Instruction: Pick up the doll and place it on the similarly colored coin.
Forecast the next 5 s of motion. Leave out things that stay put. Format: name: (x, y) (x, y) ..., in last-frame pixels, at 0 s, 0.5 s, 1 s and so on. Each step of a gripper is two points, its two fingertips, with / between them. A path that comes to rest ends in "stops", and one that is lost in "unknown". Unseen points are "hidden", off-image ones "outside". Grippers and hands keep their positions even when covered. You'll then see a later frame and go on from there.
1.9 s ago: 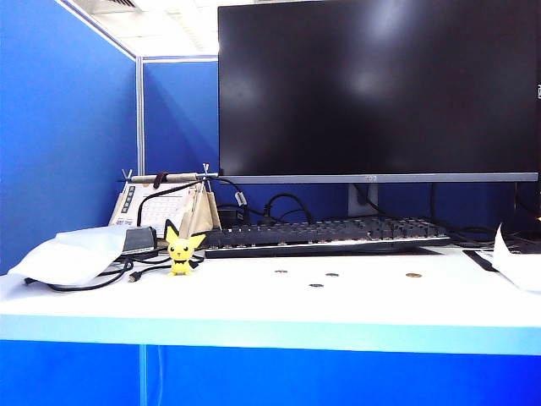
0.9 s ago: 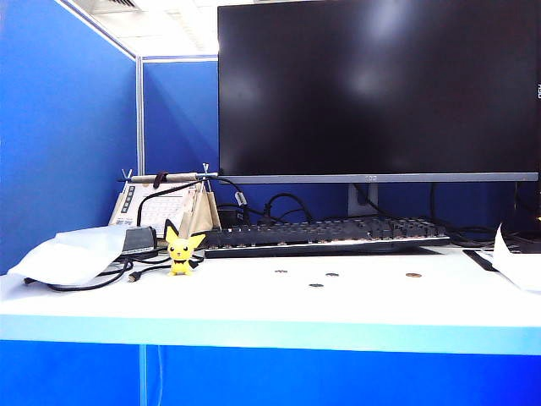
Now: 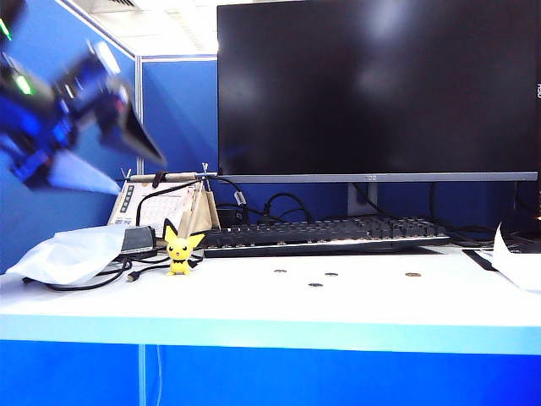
yellow Pichu doll: (181, 250) (181, 250) (181, 250) (181, 250) (181, 250) (182, 250) (187, 250) (191, 249) (195, 232) (220, 165) (297, 152)
crumpled white bag: (72, 255) (72, 255) (66, 259) (63, 263) (81, 256) stops
robot's left gripper: (119, 188)/(165, 164) (119, 213)/(154, 211) (120, 238)/(144, 230) (138, 270)/(158, 269) (169, 259)/(187, 254) (174, 264)/(189, 260) (188, 265)/(198, 264) (186, 264)/(192, 264) (187, 263)/(193, 262) (211, 178)/(216, 177) (298, 166)/(305, 168)

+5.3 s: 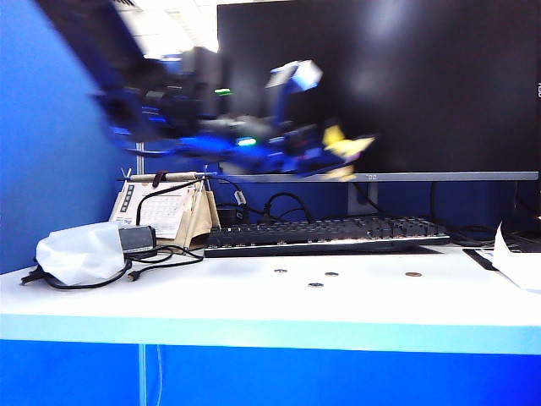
yellow Pichu doll: (344, 152) (400, 176) (417, 212) (426, 226) (420, 226) (425, 226) (429, 227) (423, 234) (420, 254) (405, 261) (403, 262)
robot's left gripper: (349, 163)/(358, 164) (408, 198)/(417, 199) (420, 222)/(430, 224) (430, 238)/(440, 240) (425, 240)/(435, 242) (430, 242)/(440, 242) (430, 242)/(441, 243) (426, 244)/(438, 246) (423, 243)/(442, 246) (414, 229)/(445, 228) (395, 88)/(403, 83)

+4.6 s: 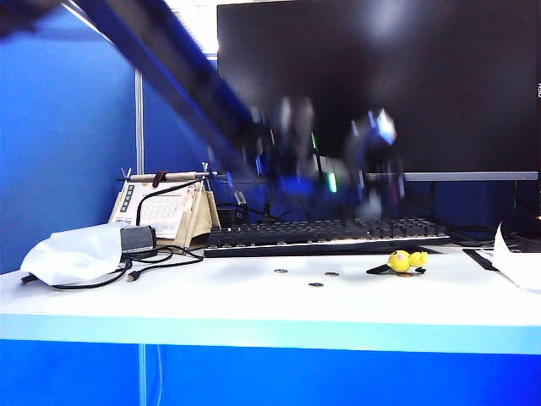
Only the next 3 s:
robot's left gripper: (411, 209)/(441, 206) (384, 79)/(385, 79) (317, 78)/(317, 78) outside outside outside outside

